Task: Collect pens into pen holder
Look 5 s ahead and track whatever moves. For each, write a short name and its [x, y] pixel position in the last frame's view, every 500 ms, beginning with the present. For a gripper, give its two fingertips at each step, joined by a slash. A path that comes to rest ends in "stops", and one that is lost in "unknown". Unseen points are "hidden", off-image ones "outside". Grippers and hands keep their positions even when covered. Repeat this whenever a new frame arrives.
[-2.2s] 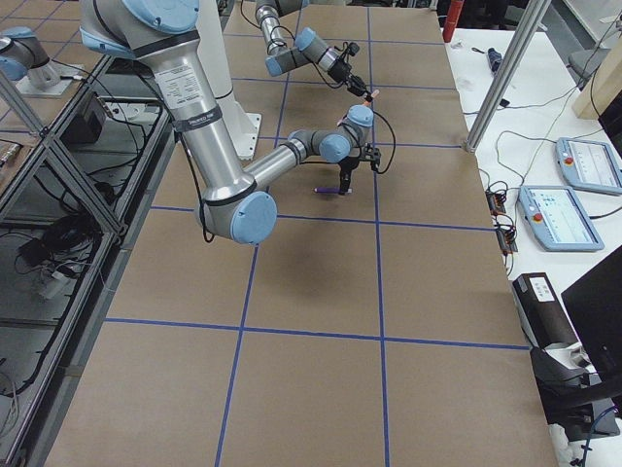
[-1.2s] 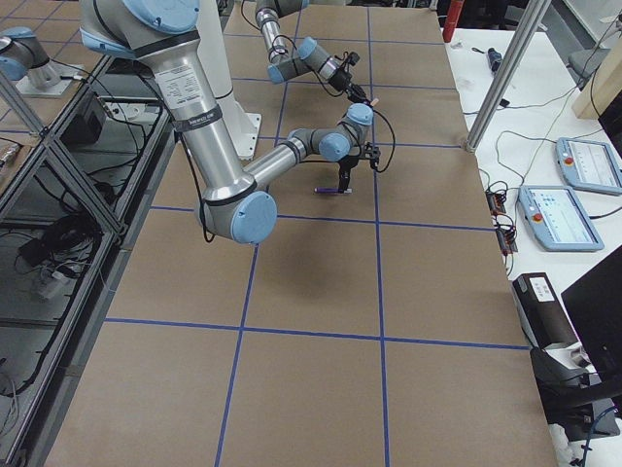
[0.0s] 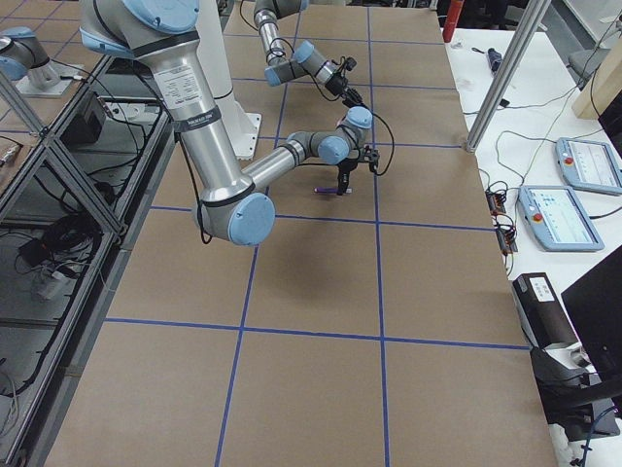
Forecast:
purple pen: [332, 191] [332, 191] [332, 191] [332, 191] [335, 186] [337, 181] [352, 154] [366, 128] [367, 110] [367, 95] [361, 104]
robot's left gripper: [368, 112]/[367, 115] [368, 104]/[364, 110] [372, 100]/[367, 105] [373, 99]/[368, 104] [374, 98]/[370, 103] [383, 85]/[380, 92] [385, 69]/[383, 76] [385, 52]/[381, 62] stops
robot's right gripper: [340, 180]/[339, 195] [339, 183]/[339, 195] [339, 187]/[338, 195] [338, 189]/[338, 196] [338, 191]/[338, 194] [341, 181]/[341, 185] [357, 155]/[357, 158] [374, 124]/[375, 128] [380, 98]/[382, 102] [370, 92]/[372, 96] [363, 102]/[365, 105]

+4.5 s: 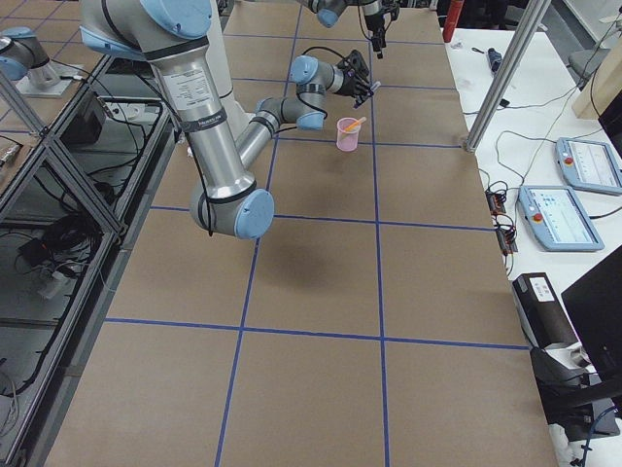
purple pen: [367, 94] [361, 103] [357, 111] [354, 118] [352, 124] [351, 127] stops
robot's left gripper: [385, 49]/[381, 60] [385, 50]/[382, 61] [386, 51]/[383, 61] [386, 51]/[383, 62] [385, 51]/[382, 62] [386, 51]/[383, 62] [390, 43]/[386, 54] [390, 26]/[384, 37] [385, 21]/[379, 33] [378, 14]/[373, 28] outside/[366, 6]
robot's right gripper: [371, 91]/[372, 95] [364, 101]/[365, 105] [360, 107]/[362, 111] [355, 111]/[357, 115] [355, 111]/[357, 115] [352, 98]/[359, 112] [355, 89]/[363, 107] [361, 118]/[365, 135] [369, 159]/[368, 177] [388, 208]/[389, 230] [395, 267]/[402, 296]

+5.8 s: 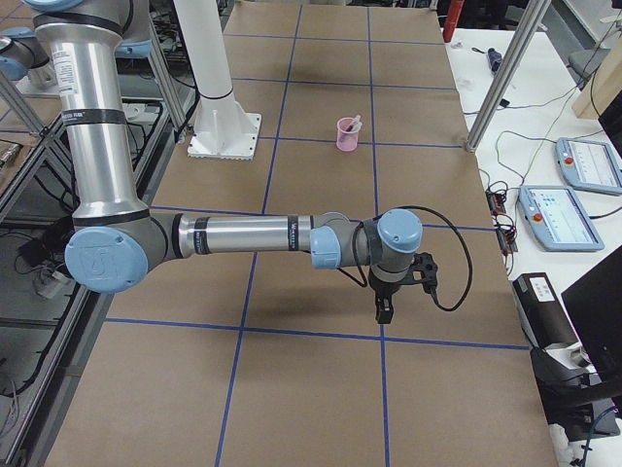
robot's right gripper: [376, 285]/[380, 318] [366, 296]/[367, 330] [345, 282]/[342, 315] [340, 284]/[336, 318] [336, 286]/[334, 320] [336, 286]/[335, 320] stops

